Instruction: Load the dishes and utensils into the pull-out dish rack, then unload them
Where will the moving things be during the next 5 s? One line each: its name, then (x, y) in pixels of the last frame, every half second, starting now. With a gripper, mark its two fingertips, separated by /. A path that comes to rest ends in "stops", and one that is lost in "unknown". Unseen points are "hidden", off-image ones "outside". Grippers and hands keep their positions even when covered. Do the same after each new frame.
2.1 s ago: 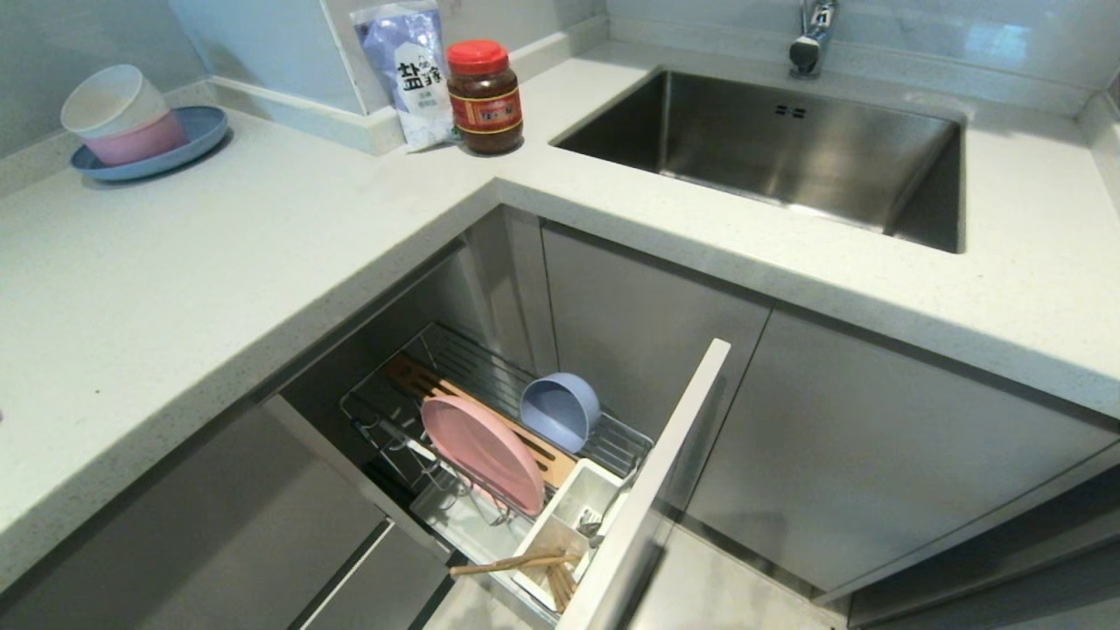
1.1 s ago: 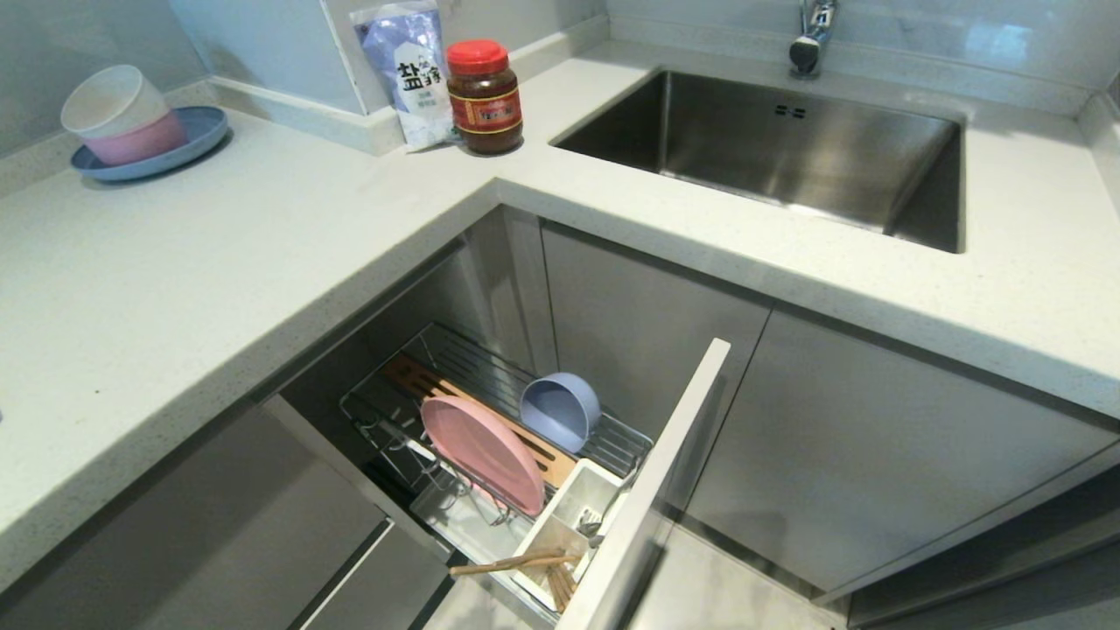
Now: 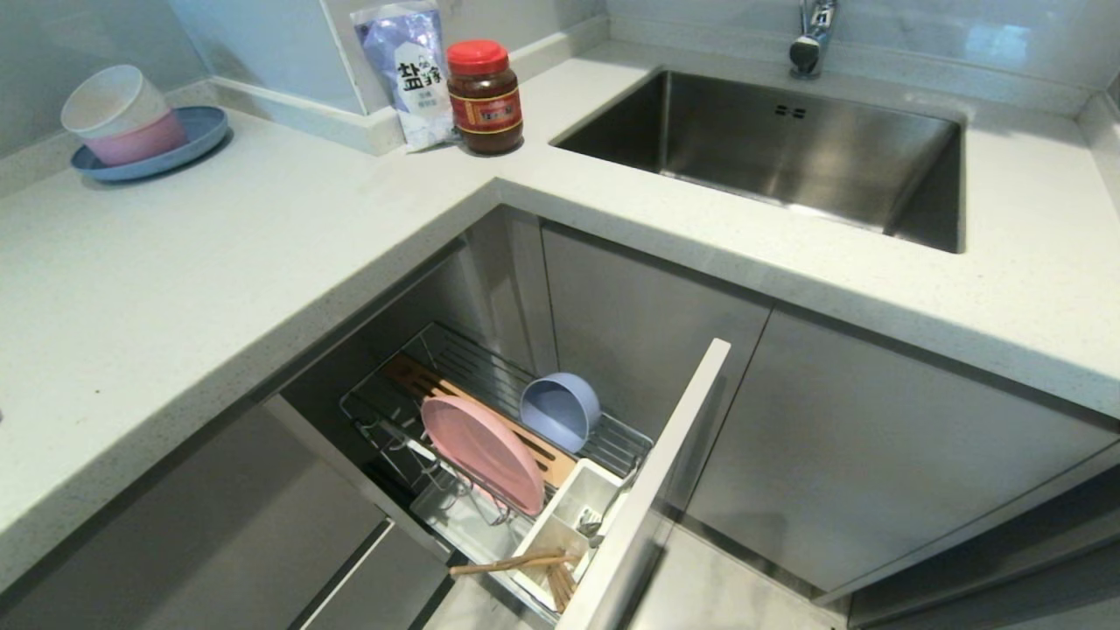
pink plate: (481, 453) (481, 453) (481, 453) (481, 453) (481, 453) (481, 453) (481, 453) (481, 453) (481, 453) (463, 445) (445, 437)
robot's left gripper: outside outside outside (232, 311)/(234, 310) (351, 399)/(353, 398) (387, 466)/(451, 434) (408, 476)/(488, 434) (439, 462)/(518, 423) (444, 458)/(522, 419) (467, 446)/(500, 430) (477, 435)/(488, 430)

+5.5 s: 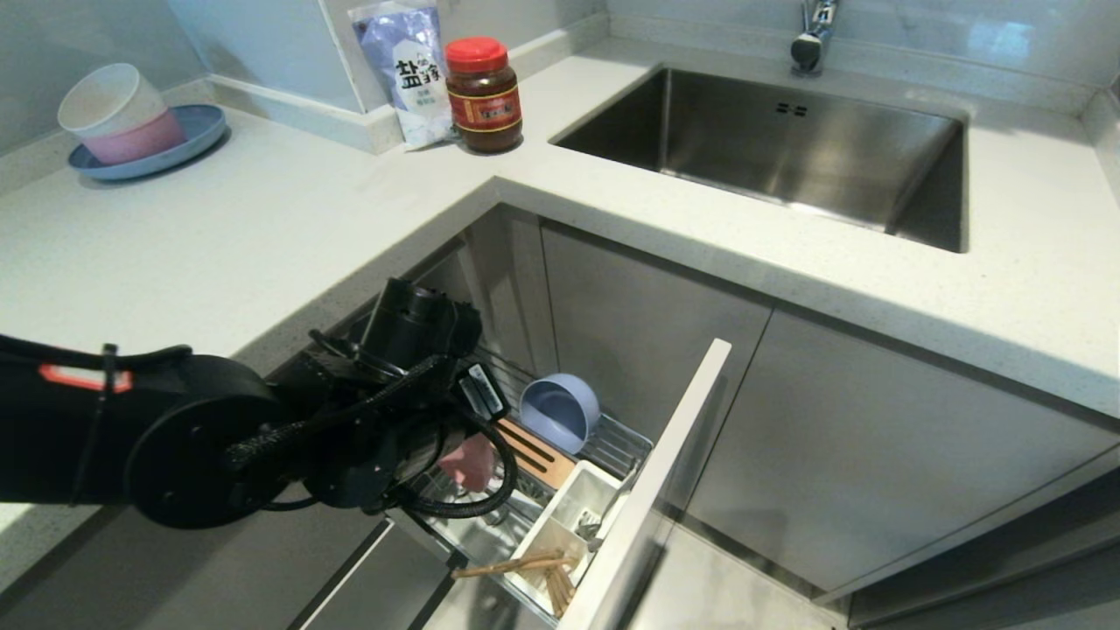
pink plate: (429, 429) (345, 353) (261, 278) (157, 218) (14, 189) (1, 203) (20, 205) (41, 261) (46, 287) (70, 298) (87, 297)
robot's left gripper: (472, 408)/(480, 403) (461, 385)/(470, 380) (367, 308)/(376, 301) (155, 174)/(163, 164) (6, 140)/(20, 134) outside/(18, 124) (81, 228)/(96, 234) (93, 281)/(107, 287) (91, 308)/(104, 315) (84, 308)/(124, 327) (99, 286)/(204, 321)

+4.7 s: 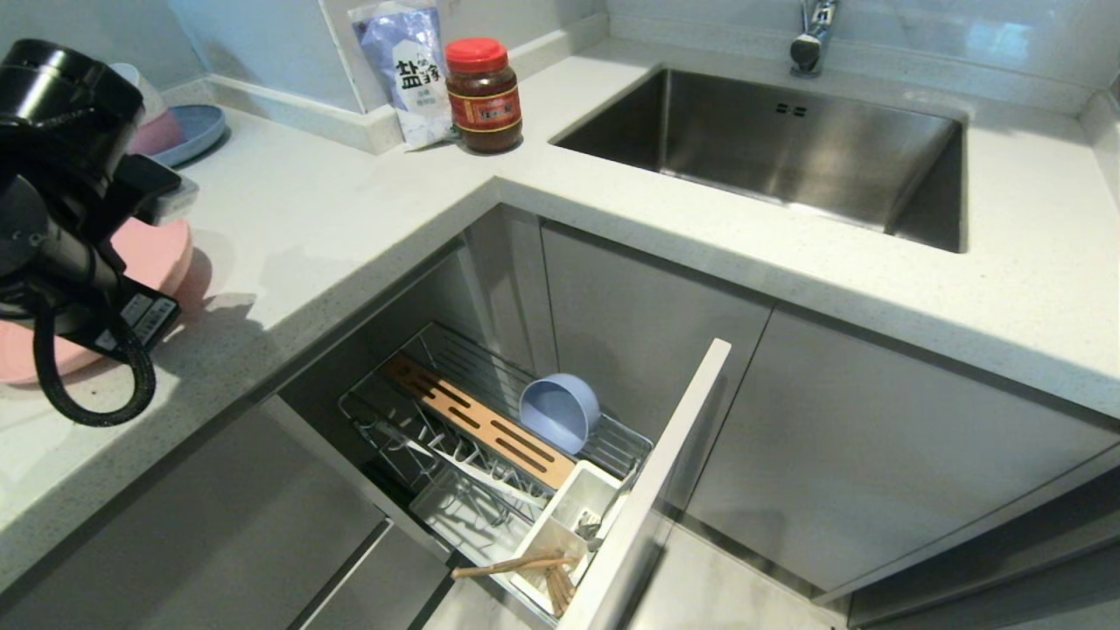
robot's left gripper: (70, 299)/(139, 332) (143, 280)/(254, 302) (209, 222)/(287, 170) (326, 232)/(328, 231) (410, 319)/(411, 318) (458, 390)/(460, 390) (485, 442)/(487, 442) (512, 417)/(515, 416) (518, 425)/(565, 404) (540, 423)/(602, 401) (537, 420)/(603, 399)

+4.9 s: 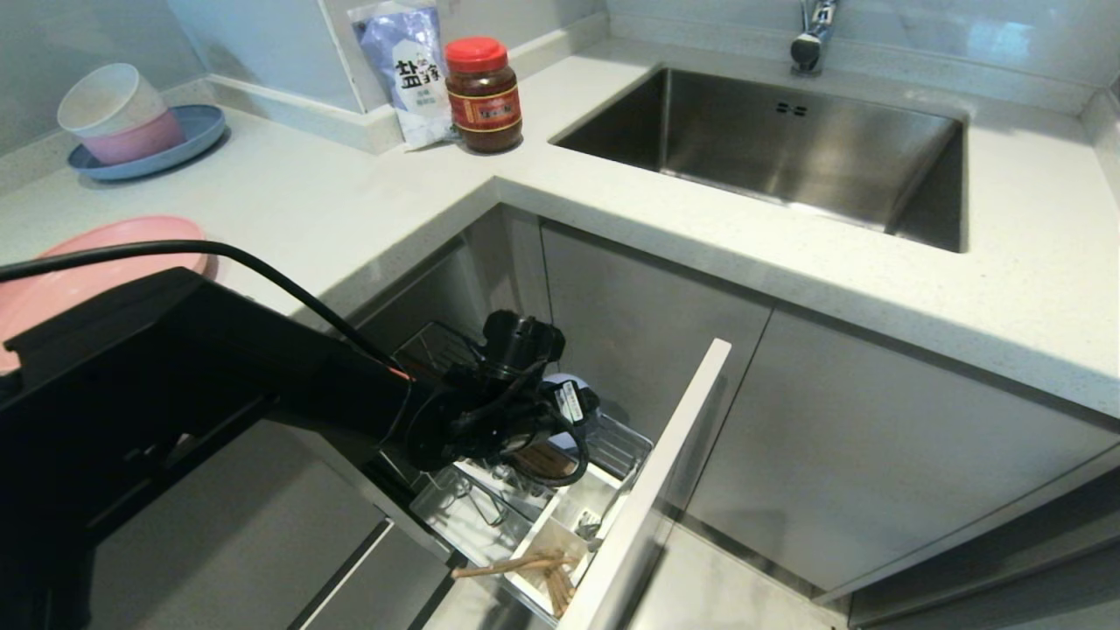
blue bowl: (558, 411) (556, 413) (554, 415) (549, 410) (538, 395) (530, 382) (513, 353) (477, 281) (385, 213) (211, 151) (55, 161)
robot's left gripper: (536, 424)/(601, 403) (548, 400)/(615, 382) (549, 402)/(616, 384) (563, 397)/(600, 387) (582, 393)/(583, 393) (583, 386)/(584, 386) (573, 351)/(574, 350) (562, 283)/(563, 282) (454, 158)/(455, 157) (271, 119)/(273, 118) (88, 115)/(90, 115)

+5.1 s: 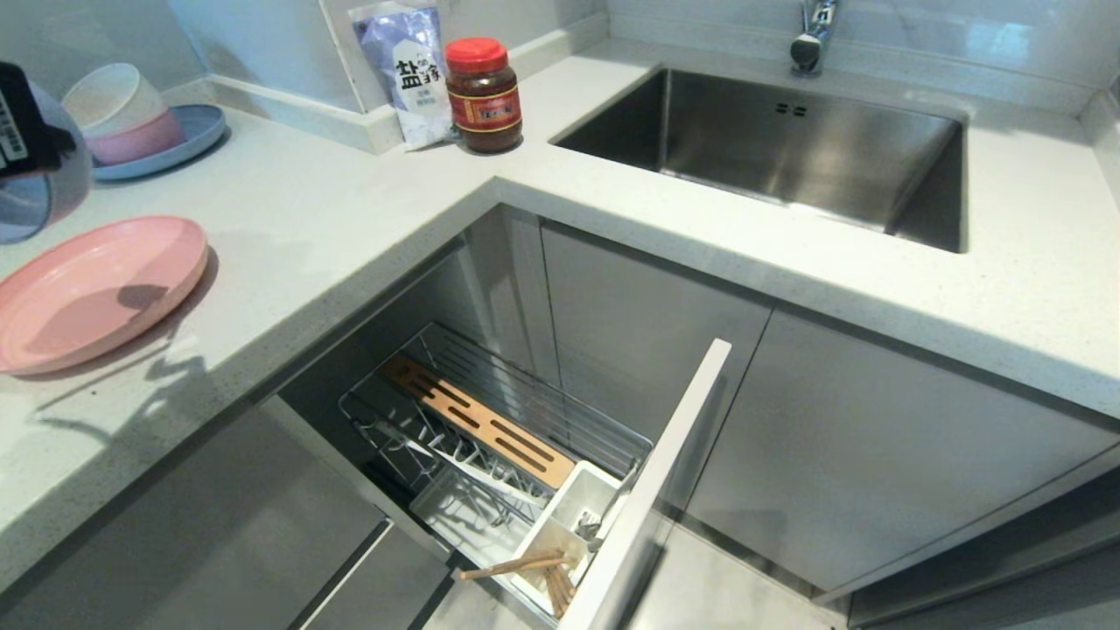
blue bowl: (14, 164) (0, 223) (5, 260) (15, 292) (40, 297) (50, 301) stops
robot's left gripper: (66, 139)/(69, 138) (17, 221)/(20, 221) (33, 278)/(36, 278) (70, 283)/(73, 283) (101, 288)/(103, 288) (75, 290)/(137, 290) (16, 278)/(140, 277) outside/(121, 191) (12, 103)/(37, 96) (165, 99)/(166, 97) (343, 307)/(345, 307)

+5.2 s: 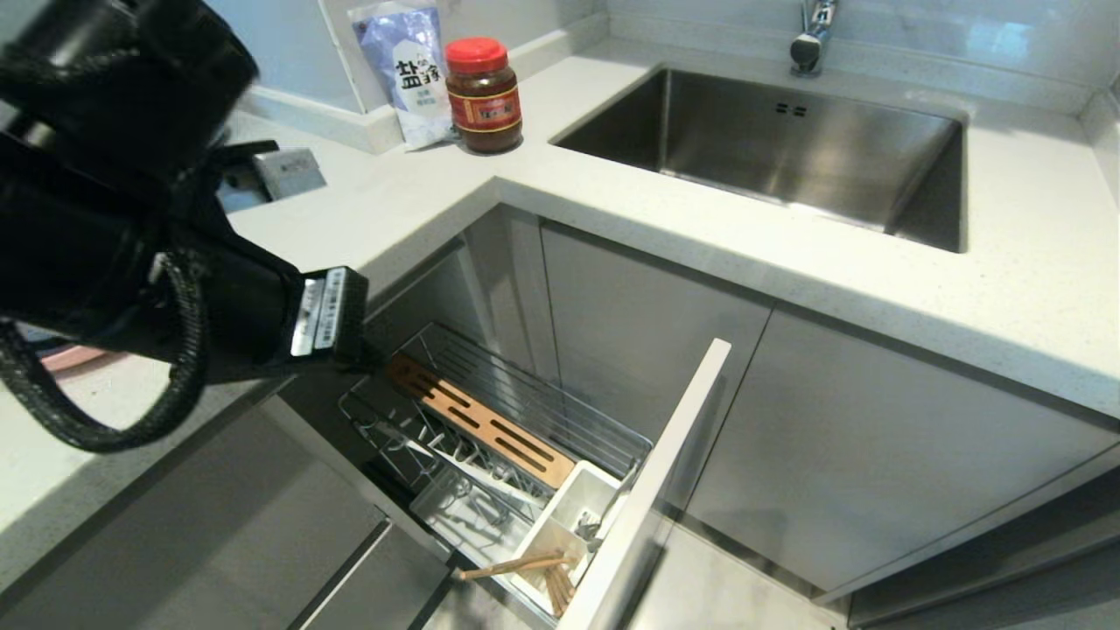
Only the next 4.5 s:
robot's left gripper: (379, 363)/(381, 363) (439, 451)/(441, 452) (466, 490)/(496, 494) (459, 521)/(528, 533) (443, 553)/(524, 578) (430, 566)/(515, 599) (431, 578)/(517, 614) (440, 582)/(528, 617) (449, 582)/(537, 613) (480, 587)/(522, 601)

